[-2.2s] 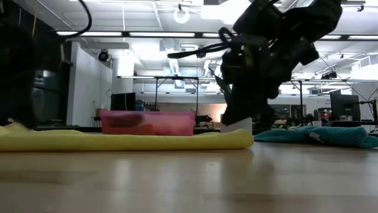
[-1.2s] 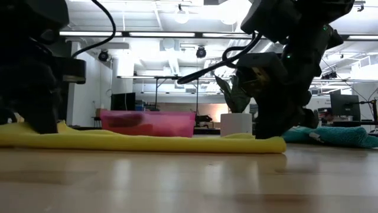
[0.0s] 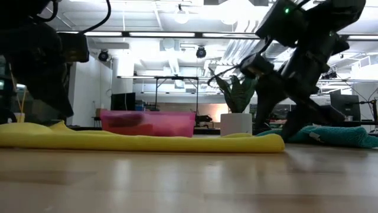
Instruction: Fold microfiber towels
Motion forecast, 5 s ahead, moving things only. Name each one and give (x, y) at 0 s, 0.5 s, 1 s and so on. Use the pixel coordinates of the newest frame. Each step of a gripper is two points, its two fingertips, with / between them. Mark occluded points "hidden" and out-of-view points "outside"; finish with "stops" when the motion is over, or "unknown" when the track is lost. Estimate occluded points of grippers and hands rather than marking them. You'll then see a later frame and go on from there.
yellow microfiber towel: (133, 141) (133, 141) (155, 140) (190, 137) (221, 135) (233, 130) (226, 126) (209, 123) (189, 125) (173, 131) (172, 132)
robot's left gripper: (70, 116)/(70, 116) (73, 114)/(73, 114) (76, 112)/(76, 112) (85, 87)/(85, 87) (102, 67)/(102, 67) (117, 80)/(117, 80) (90, 126)/(90, 126) (105, 149)/(105, 149) (111, 144)/(111, 144) stops
robot's right gripper: (257, 129)/(277, 142) (247, 138)/(269, 152) (243, 141)/(260, 153) (255, 142)/(256, 143) (307, 102)/(307, 102) (275, 91)/(275, 91) (228, 88)/(228, 88) (199, 77)/(199, 77) (164, 90)/(164, 90) (152, 101)/(152, 101) (136, 70)/(143, 86)

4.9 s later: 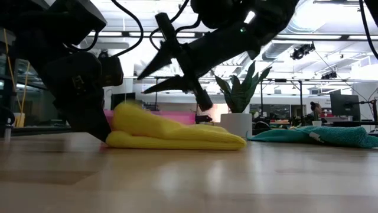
robot's left gripper: (113, 143)/(113, 143) (87, 140)/(87, 140) (120, 60)/(120, 60) (138, 94)/(138, 94) (152, 122)/(152, 122) (152, 129)/(152, 129) (159, 94)/(159, 94) (155, 113)/(155, 113) (129, 139)/(129, 139) (151, 81)/(151, 81) (123, 118)/(123, 118)
robot's right gripper: (140, 79)/(145, 90) (160, 57)/(170, 76) (225, 69)/(235, 80) (210, 122)/(211, 123) (205, 134)/(205, 134) (224, 143)/(224, 143) (216, 101)/(216, 101) (220, 130)/(220, 130) (221, 127)/(221, 127) (241, 97)/(241, 97) (242, 109)/(255, 125)

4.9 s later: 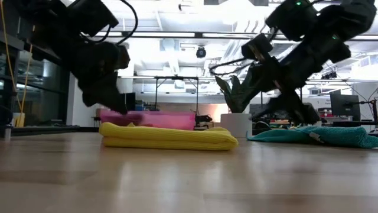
yellow microfiber towel: (169, 137) (169, 137) (169, 137) (192, 135) (214, 133) (232, 131) (233, 132) (232, 132) (226, 132) (224, 129) (208, 131)
robot's left gripper: (127, 113)/(127, 113) (108, 142)/(108, 142) (113, 143)/(113, 143) (105, 141)/(105, 141) (144, 109)/(144, 109) (154, 107)/(154, 107) (190, 140)/(190, 140) (195, 146)/(195, 146) (196, 145)/(196, 145) (196, 145)/(196, 145) (176, 134)/(176, 134)
robot's right gripper: (240, 106)/(249, 117) (221, 123)/(242, 145) (209, 127)/(227, 145) (250, 122)/(250, 123) (278, 105)/(278, 105) (238, 112)/(238, 112) (241, 114)/(241, 114) (237, 110)/(237, 110) (223, 113)/(223, 113) (211, 103)/(214, 107) (200, 75)/(213, 97)

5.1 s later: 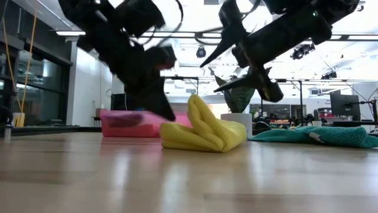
yellow microfiber towel: (204, 131) (204, 132) (201, 134) (198, 135) (198, 135) (198, 135) (201, 135) (206, 135) (202, 134) (191, 125) (185, 108)
robot's left gripper: (174, 121)/(174, 121) (180, 79)/(180, 79) (175, 45)/(175, 45) (159, 12)/(159, 12) (162, 31)/(162, 29) (171, 90)/(179, 79) (172, 132)/(190, 116) (186, 145)/(206, 130) (188, 145)/(193, 142) (190, 106)/(190, 106) (186, 49)/(186, 49)
robot's right gripper: (202, 68)/(214, 90) (211, 103)/(212, 104) (175, 128)/(175, 128) (177, 100)/(177, 101) (263, 78)/(265, 80) (283, 73)/(291, 84) (268, 55)/(274, 69) (268, 55)/(275, 69) (269, 58)/(276, 71) (271, 61)/(278, 74) (270, 62)/(277, 74)

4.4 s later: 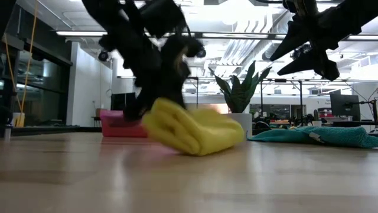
yellow microfiber towel: (192, 128) (186, 111) (180, 94) (176, 90) (174, 106) (172, 119) stops
robot's left gripper: (187, 125)/(187, 124) (189, 50)/(189, 50) (177, 62)/(177, 62) (174, 94)/(174, 94) (173, 110)/(173, 110) (165, 115)/(171, 112) (150, 102)/(159, 98) (171, 99)/(171, 98) (156, 116)/(156, 116) (157, 94)/(157, 94) (168, 22)/(168, 22)
robot's right gripper: (271, 61)/(277, 73) (270, 62)/(277, 74) (270, 62)/(277, 74) (270, 62)/(277, 74) (270, 62)/(277, 74) (270, 62)/(277, 74) (270, 62)/(277, 74) (269, 62)/(277, 74) (269, 62)/(277, 74) (265, 54)/(271, 66) (254, 51)/(260, 63)

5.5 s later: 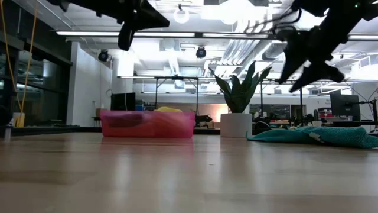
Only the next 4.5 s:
teal microfiber towel: (319, 136) (319, 136) (319, 136) (319, 136) (319, 136) (318, 136) (269, 129) (242, 124) (233, 122) (232, 122)
robot's left gripper: (169, 24)/(169, 24) (178, 42)/(178, 42) (184, 36)/(184, 36) outside outside (187, 2)/(187, 2) (164, 36)/(164, 36) (176, 71)/(182, 62) (187, 80)/(197, 65) (195, 85)/(207, 74)
robot's right gripper: (278, 84)/(288, 92) (290, 100)/(301, 105) (260, 111)/(272, 117) (236, 126)/(248, 131) (237, 130)/(249, 133) (241, 136)/(247, 138) (213, 95)/(213, 95) (193, 72)/(193, 72) (190, 66)/(190, 66) (189, 65)/(189, 65)

